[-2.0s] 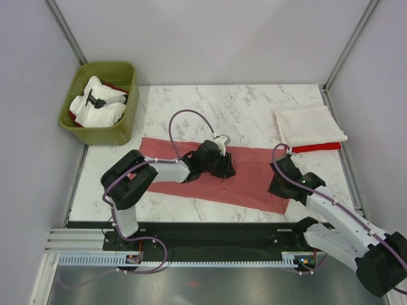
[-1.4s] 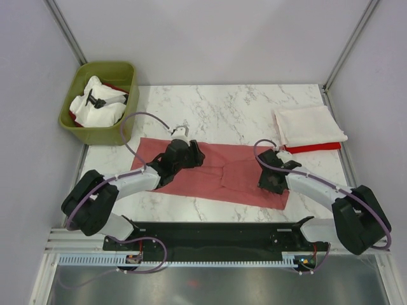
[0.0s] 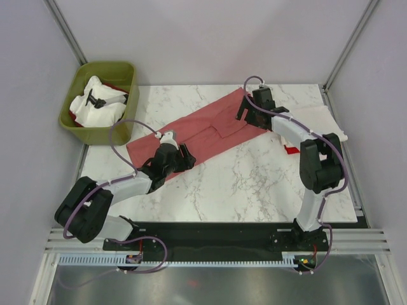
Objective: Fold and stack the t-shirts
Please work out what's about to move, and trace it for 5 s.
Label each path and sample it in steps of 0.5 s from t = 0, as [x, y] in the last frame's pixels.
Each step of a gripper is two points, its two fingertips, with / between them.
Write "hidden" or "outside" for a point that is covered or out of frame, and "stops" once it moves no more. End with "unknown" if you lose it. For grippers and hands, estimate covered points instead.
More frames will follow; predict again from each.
salmon-pink t-shirt: [198, 134] [196, 134] [192, 133] [193, 131] [196, 129] [196, 129] [212, 139] [221, 146] [221, 146] [221, 152] [220, 154]
robot's left gripper: [184, 161]/[195, 159] [182, 163]/[193, 161] [174, 163]/[185, 161] [174, 163]/[186, 161] [163, 164]/[173, 160] [154, 165]/[162, 159] [160, 167]/[170, 162] [181, 169]/[192, 167] [181, 182]/[189, 181] [192, 197]/[192, 197] [179, 201]/[192, 202]
robot's right gripper: [238, 118]/[255, 124] [244, 138]/[249, 141] [236, 112]/[243, 116] [229, 137]/[242, 143] [193, 168]/[207, 172] [178, 163]/[185, 166] [215, 176]/[215, 176] [239, 164]/[253, 168] [236, 153]/[247, 156] [239, 153]/[249, 156] [241, 151]/[255, 155]

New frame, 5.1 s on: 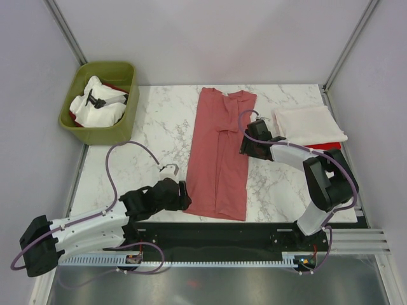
salmon-pink t-shirt: [220, 154] [220, 154] [220, 154] [220, 153] [222, 148] stops
robot's left gripper: [178, 200]/[190, 200] [175, 195]/[194, 196] [173, 193]/[192, 193] [174, 191]/[192, 191] [174, 188]/[193, 188] [175, 188]/[194, 187] [178, 197]/[196, 196] [187, 195]/[202, 195] [191, 196]/[204, 196] [190, 198]/[200, 198] [192, 199]/[198, 199]
robot's right gripper: [242, 151]/[255, 154] [243, 150]/[255, 153] [245, 134]/[254, 137] [245, 114]/[252, 116] [240, 97]/[248, 102] [246, 117]/[258, 122] [247, 163]/[259, 166] [251, 190]/[260, 191] [247, 199]/[253, 199] [249, 204]/[252, 204] [251, 204]/[251, 204]

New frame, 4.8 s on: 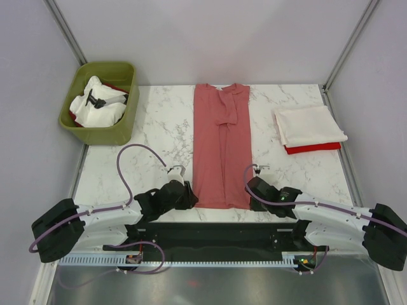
salmon-pink t-shirt: [223, 146] [223, 146] [222, 140] [222, 132] [222, 126] [223, 122] stops
robot's left gripper: [191, 199]/[197, 199] [194, 202]/[194, 202] [199, 188]/[199, 188] [194, 157]/[194, 157] [197, 135]/[197, 135] [197, 123]/[197, 123] [192, 120]/[207, 113] [193, 147]/[203, 143] [190, 158]/[199, 155] [192, 158]/[200, 155] [198, 156]/[198, 156]
robot's right gripper: [251, 204]/[251, 204] [251, 203]/[251, 203] [248, 188]/[248, 188] [249, 154]/[249, 154] [249, 134]/[249, 134] [249, 122]/[249, 122] [242, 117]/[258, 123] [252, 139]/[261, 142] [250, 151]/[255, 153] [252, 153]/[252, 153] [251, 153]/[251, 153]

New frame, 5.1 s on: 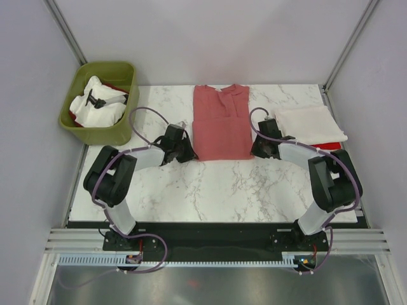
salmon-pink t-shirt: [223, 123] [219, 137] [216, 154] [217, 157] [218, 155] [218, 153] [217, 148] [216, 145] [218, 147] [220, 151] [220, 150]
robot's left gripper: [197, 157]/[197, 157] [195, 163]/[195, 163] [195, 185]/[195, 185] [193, 188]/[193, 188] [190, 171]/[190, 171] [185, 154]/[185, 154] [181, 119]/[195, 109] [177, 147]/[190, 138] [175, 155]/[188, 147] [182, 145]/[193, 138] [187, 140]/[196, 134]
robot's right gripper: [252, 153]/[252, 153] [255, 154]/[255, 154] [257, 163]/[257, 163] [256, 162]/[256, 162] [254, 147]/[254, 147] [242, 131]/[242, 131] [229, 104]/[245, 110] [236, 124]/[248, 127] [242, 147]/[243, 148] [244, 140]/[255, 143] [243, 133]/[252, 136]

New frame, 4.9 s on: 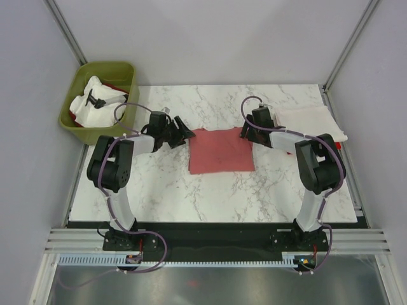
salmon-pink t-shirt: [220, 151] [221, 149] [221, 149] [220, 151] [239, 152] [267, 148] [304, 134] [317, 130] [316, 128] [319, 123] [316, 123]
robot's left gripper: [186, 142]/[195, 135] [188, 141]/[198, 134] [190, 141]/[197, 135] [196, 138]/[196, 138] [205, 141]/[205, 141] [238, 145]/[238, 145] [281, 136]/[281, 136] [300, 128]/[300, 128] [297, 119]/[297, 119] [309, 114]/[309, 114] [299, 109]/[299, 109]
robot's right gripper: [242, 135]/[255, 139] [243, 132]/[243, 132] [242, 132]/[242, 132] [244, 135]/[244, 135] [254, 131]/[254, 131] [283, 124]/[283, 124] [334, 103]/[334, 103] [350, 109]/[350, 109] [351, 107]/[351, 107] [354, 104]/[354, 104] [352, 103]/[352, 103]

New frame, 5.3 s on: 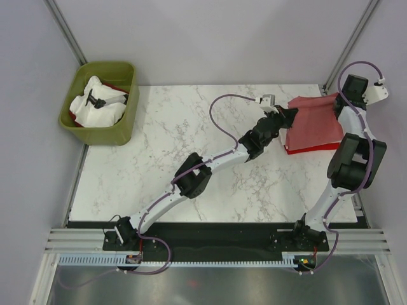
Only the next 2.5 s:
robot's left gripper: [296, 108]/[296, 108] [279, 106]/[284, 105] [257, 95]/[271, 92] [246, 105]/[263, 100] [209, 134]/[228, 128] [171, 160]/[189, 155]
robot's right gripper: [348, 103]/[348, 103] [336, 100]/[338, 104] [333, 89]/[343, 105] [299, 79]/[314, 93] [265, 126]/[285, 133] [251, 147]/[271, 150]

